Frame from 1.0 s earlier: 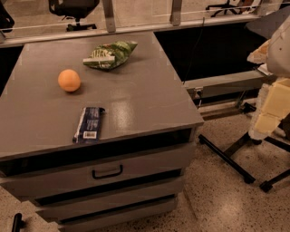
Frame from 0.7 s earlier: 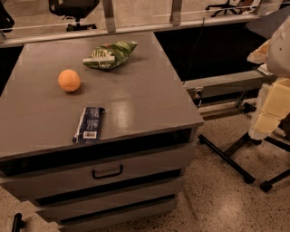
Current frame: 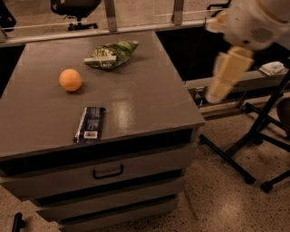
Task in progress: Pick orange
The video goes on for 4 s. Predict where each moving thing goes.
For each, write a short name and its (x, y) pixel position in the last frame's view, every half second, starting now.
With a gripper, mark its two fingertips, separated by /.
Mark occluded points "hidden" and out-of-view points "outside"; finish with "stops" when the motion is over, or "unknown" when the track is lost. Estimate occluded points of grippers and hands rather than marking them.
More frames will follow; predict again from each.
robot gripper: (213, 101)/(210, 95) (155, 72)/(153, 67) (105, 57)/(106, 52) (83, 60)/(85, 55) (71, 66)/(74, 60) (70, 71)/(73, 64) (69, 78)/(72, 69) (68, 85)/(71, 74) (68, 89)/(71, 77)

